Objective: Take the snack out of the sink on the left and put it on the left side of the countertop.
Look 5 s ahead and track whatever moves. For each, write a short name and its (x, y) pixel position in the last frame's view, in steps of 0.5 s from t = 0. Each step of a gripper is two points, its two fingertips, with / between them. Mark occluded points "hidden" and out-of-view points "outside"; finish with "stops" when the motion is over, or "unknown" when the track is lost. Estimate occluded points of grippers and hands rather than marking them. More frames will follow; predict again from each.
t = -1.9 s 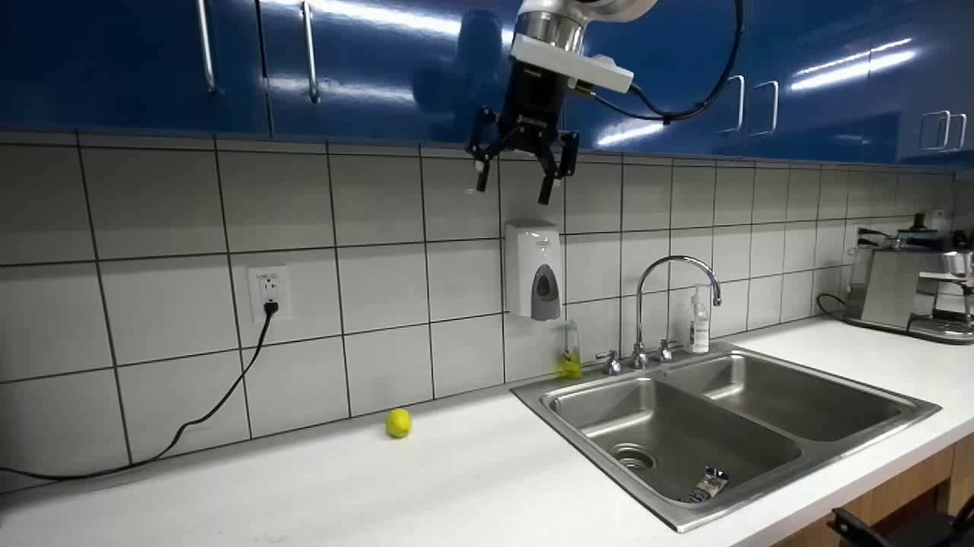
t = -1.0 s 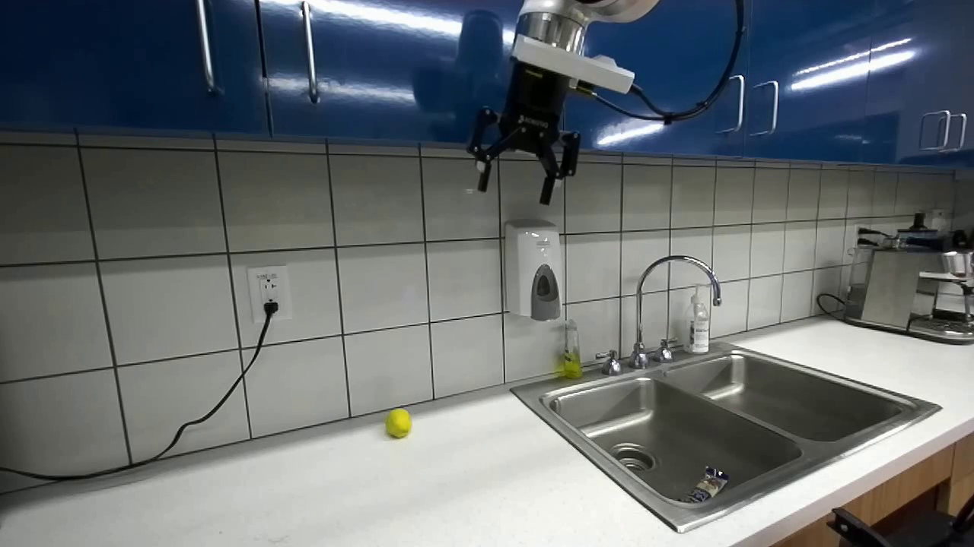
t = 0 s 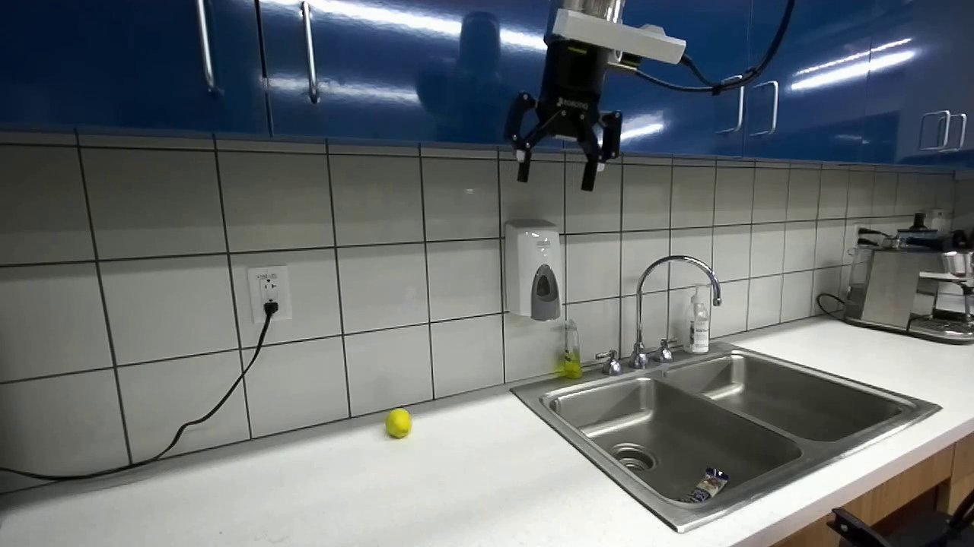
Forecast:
gripper: (583, 189)/(525, 182) (631, 208)/(573, 205) (672, 236)/(611, 235) (706, 257)/(641, 256) (719, 284)/(654, 282) (718, 324)/(656, 318) (727, 355)/(669, 346) (745, 391)/(689, 381) (752, 414)/(698, 405) stops

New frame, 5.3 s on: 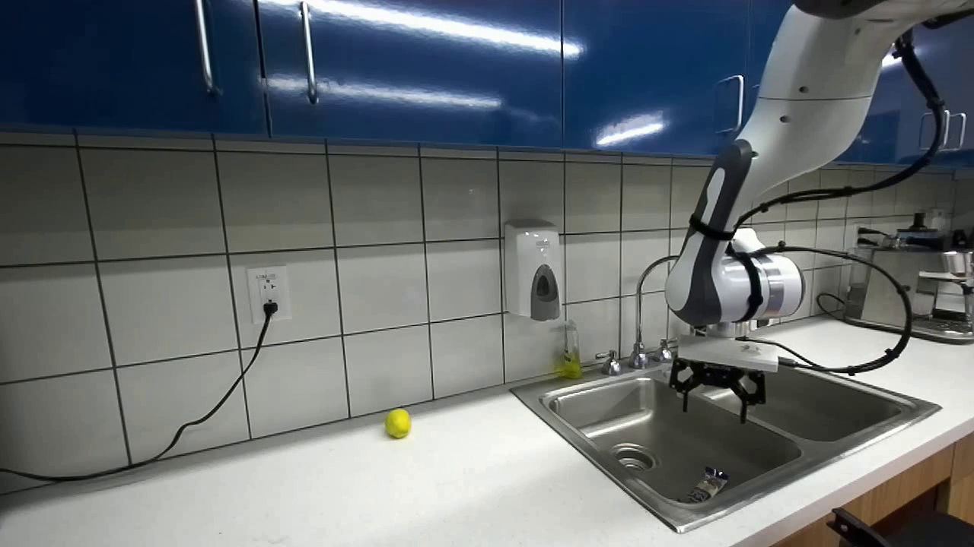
wrapped snack bar: (708, 486) (708, 486) (708, 486) (708, 486) (708, 486) (708, 486) (708, 486) (708, 486) (708, 484) (702, 469) (695, 445)
gripper: (740, 419)/(688, 410) (728, 434)/(678, 425) (734, 453)/(685, 443) (740, 473)/(691, 462) (740, 491)/(692, 479) (738, 494)/(690, 482) (734, 493)/(687, 481) (725, 495)/(694, 487) (718, 494)/(701, 490) (712, 483)/(695, 479) (707, 448)/(691, 444)

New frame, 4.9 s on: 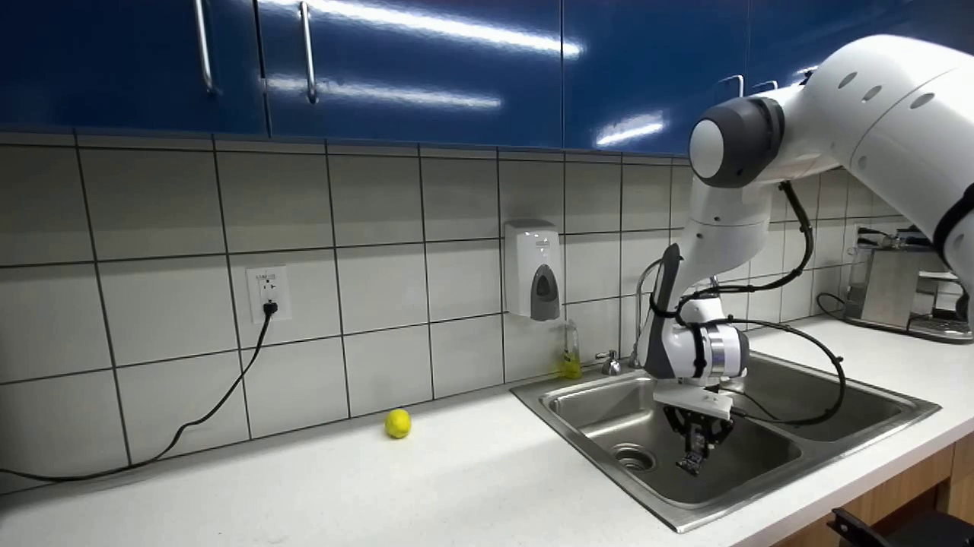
wrapped snack bar: (694, 451) (694, 430) (688, 417) (678, 411) (651, 425) (623, 438) (592, 465) (560, 494) (541, 510) (528, 517) (524, 520)
gripper: (706, 456)/(690, 452) (705, 433)/(688, 430) (695, 418)/(678, 416) (687, 408)/(669, 408) (663, 404)/(646, 406) (626, 423)/(609, 426) (598, 461)/(580, 466) (562, 486)/(543, 491) (541, 506)/(523, 511) (540, 511)/(517, 516) (557, 497)/(509, 507)

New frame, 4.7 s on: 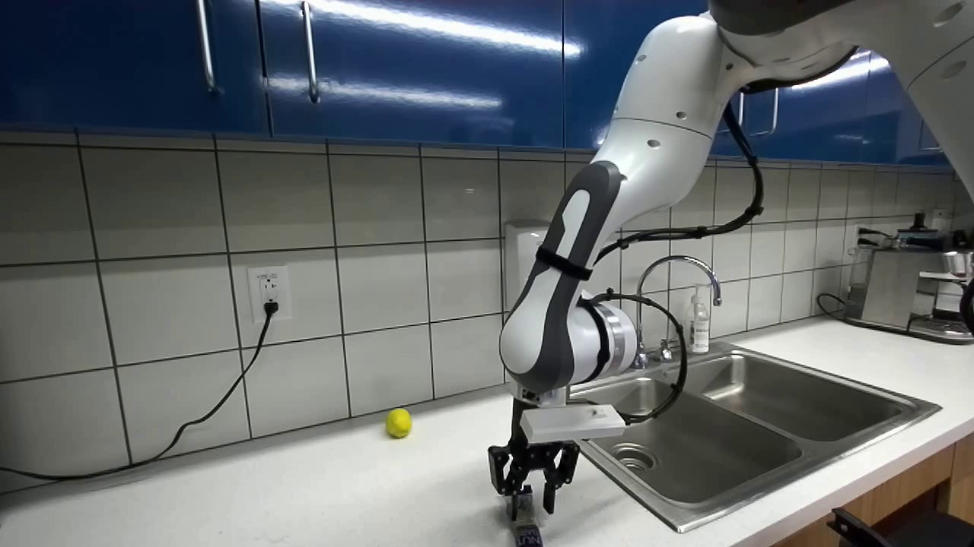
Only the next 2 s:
gripper: (545, 508)/(513, 515) (557, 491)/(508, 501) (563, 453)/(515, 461) (601, 431)/(552, 439) (627, 417)/(576, 425)

